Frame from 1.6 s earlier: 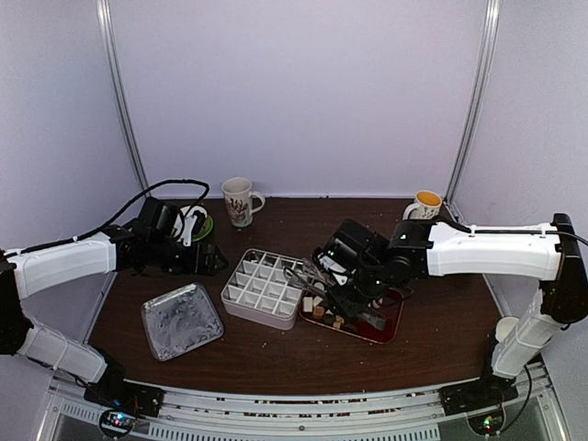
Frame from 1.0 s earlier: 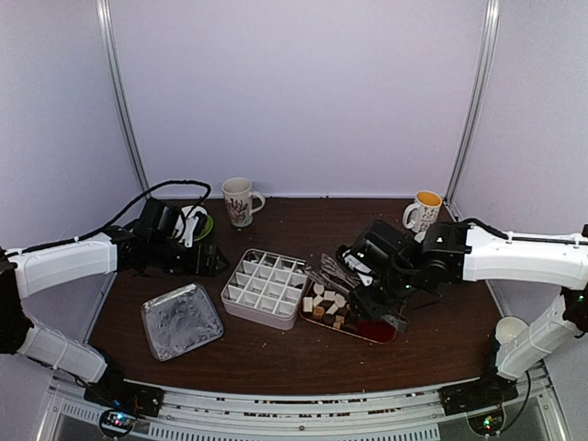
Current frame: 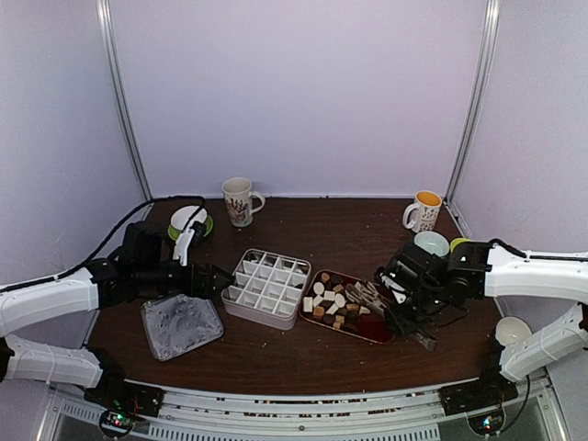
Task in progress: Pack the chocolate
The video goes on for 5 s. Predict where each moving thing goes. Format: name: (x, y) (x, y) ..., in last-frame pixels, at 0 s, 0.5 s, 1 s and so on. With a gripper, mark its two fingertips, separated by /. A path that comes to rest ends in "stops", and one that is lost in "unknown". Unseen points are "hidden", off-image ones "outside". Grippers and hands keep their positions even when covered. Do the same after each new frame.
metal tongs: (390, 314) (403, 320) (410, 324) (407, 324) (408, 322) (394, 307) (349, 298) (316, 296) (312, 294) stops
small white chocolate: (376, 303) (376, 303) (376, 303) (377, 303) (380, 300) (362, 284) (314, 274) (282, 277) (277, 278) stops
robot's right gripper: (387, 327)/(400, 319) (400, 331)/(414, 324) (407, 336)/(421, 329) (402, 337)/(416, 331) (404, 333)/(414, 329) (400, 318)/(409, 314) (337, 307)/(345, 302) (313, 311)/(323, 305) (309, 308)/(324, 299) (311, 310)/(326, 299) (314, 302)/(329, 291)

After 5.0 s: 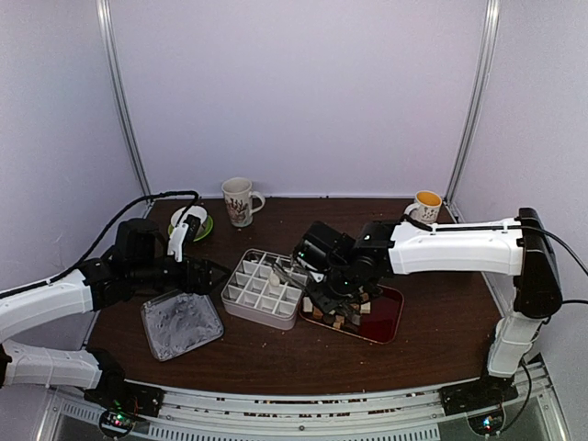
metal tongs: (313, 290) (307, 295) (304, 301) (306, 303) (307, 301) (328, 289) (370, 297) (405, 317) (406, 323) stops
robot's left gripper: (207, 266)/(230, 273) (207, 266)/(230, 273) (207, 266)/(230, 273) (207, 266)/(230, 273) (207, 266)/(230, 273) (207, 266)/(230, 273) (203, 279)/(230, 281) (220, 284)/(244, 283) (232, 289)/(253, 286) (227, 277)/(250, 274) (219, 275)/(243, 273)
robot's right gripper: (315, 302)/(329, 291) (310, 302)/(319, 294) (303, 311)/(309, 305) (307, 316)/(314, 309) (307, 315)/(318, 304) (317, 301)/(325, 294) (377, 313)/(387, 306) (402, 330)/(414, 322) (402, 341)/(416, 332) (399, 340)/(414, 331) (401, 334)/(412, 329)

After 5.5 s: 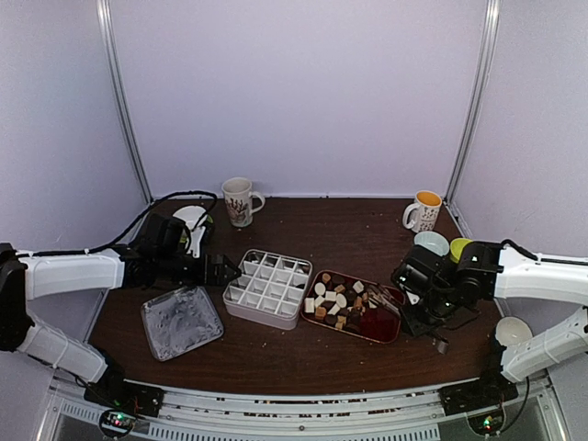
metal tongs: (407, 317) (380, 299) (332, 289) (294, 283) (290, 281) (319, 279) (356, 284) (398, 303) (404, 308) (404, 312) (400, 316)
white chocolate square: (373, 301) (343, 279) (294, 268) (258, 262) hidden hidden hidden hidden hidden hidden hidden
robot's right gripper: (403, 328)/(414, 323) (386, 314)/(396, 309) (315, 297)/(324, 292) (293, 293)/(303, 288) (290, 293)/(304, 285) (300, 285)/(314, 277) (355, 299)/(369, 290) (394, 316)/(408, 308) (401, 320)/(414, 312) (400, 326)/(413, 319) (394, 326)/(407, 319)

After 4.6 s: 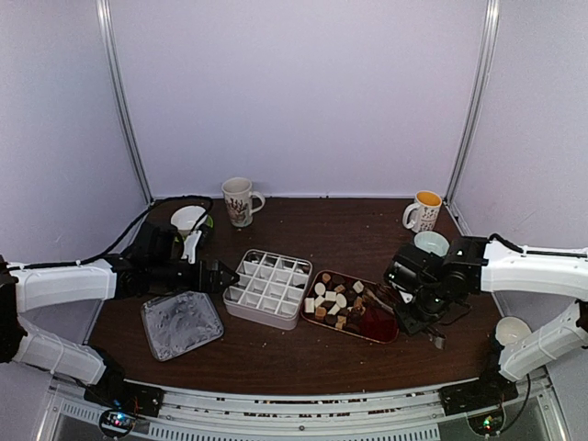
metal tongs: (404, 313) (398, 318) (405, 310) (379, 300) (318, 286) (354, 304) (381, 310) (403, 310) (399, 309) (395, 313) (397, 315)
tan chocolate piece: (367, 297) (367, 296) (372, 288) (343, 276) (281, 261) (305, 286) (313, 293) stops
robot's right gripper: (400, 327)/(413, 320) (393, 327)/(406, 321) (402, 323)/(413, 318) (377, 311)/(388, 306) (312, 296)/(322, 291) (352, 316)/(363, 310) (385, 331)/(396, 323) (402, 323)/(416, 316) (393, 318)/(407, 313) (391, 325)/(406, 321) (391, 326)/(405, 323)

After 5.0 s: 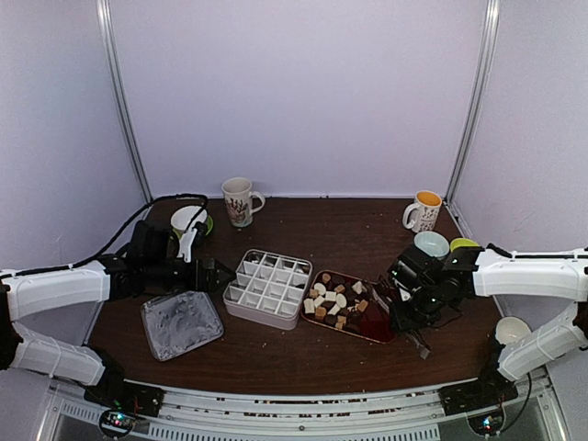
metal tongs: (397, 315) (400, 311) (394, 306) (335, 287) (285, 283) (276, 274) (298, 262) (345, 286) (391, 321) (394, 324) (395, 325)
dark chocolate piece: (369, 291) (373, 287) (362, 282) (294, 262) (250, 262) (250, 270) stops
robot's left gripper: (212, 275)/(235, 276) (212, 274)/(235, 275) (212, 274)/(235, 275) (213, 275)/(236, 275) (209, 275)/(232, 273) (205, 276)/(228, 274) (204, 277)/(227, 276) (211, 288)/(234, 287) (222, 294)/(244, 292) (230, 294)/(252, 291) (226, 286)/(248, 284)
robot's right gripper: (391, 326)/(405, 323) (392, 321)/(404, 319) (388, 315)/(399, 313) (331, 299)/(341, 297) (278, 293)/(288, 289) (274, 288)/(291, 281) (290, 276)/(305, 269) (355, 309)/(369, 301) (391, 338)/(405, 330) (397, 334)/(411, 327) (391, 334)/(407, 327)

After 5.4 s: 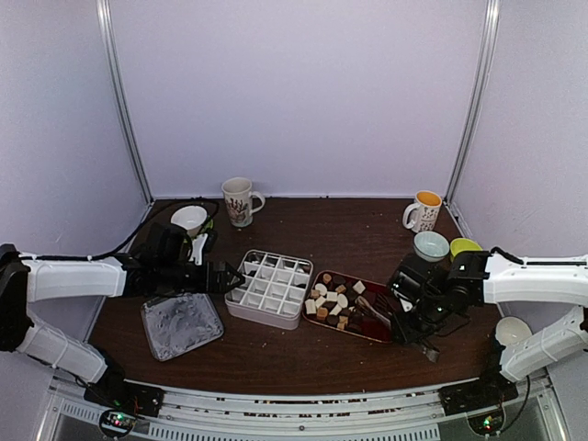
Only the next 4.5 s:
metal tongs: (396, 325) (390, 318) (381, 309) (365, 305) (339, 308) (346, 302) (373, 305) (392, 310) (397, 322) (397, 332)
caramel chocolate block: (364, 304) (354, 296) (342, 286) (321, 283) (293, 292) stops
robot's left gripper: (221, 281)/(244, 280) (216, 278)/(241, 278) (213, 278)/(238, 279) (213, 275)/(238, 277) (213, 274)/(237, 275) (212, 274)/(237, 275) (213, 274)/(238, 275) (212, 270)/(237, 272) (207, 265)/(230, 268) (204, 263)/(226, 267)
robot's right gripper: (393, 338)/(409, 332) (392, 337)/(406, 331) (391, 321)/(399, 317) (352, 316)/(359, 311) (337, 321)/(347, 313) (340, 317)/(352, 307) (372, 319)/(384, 311) (390, 321)/(402, 315) (394, 336)/(406, 331) (394, 348)/(406, 342)

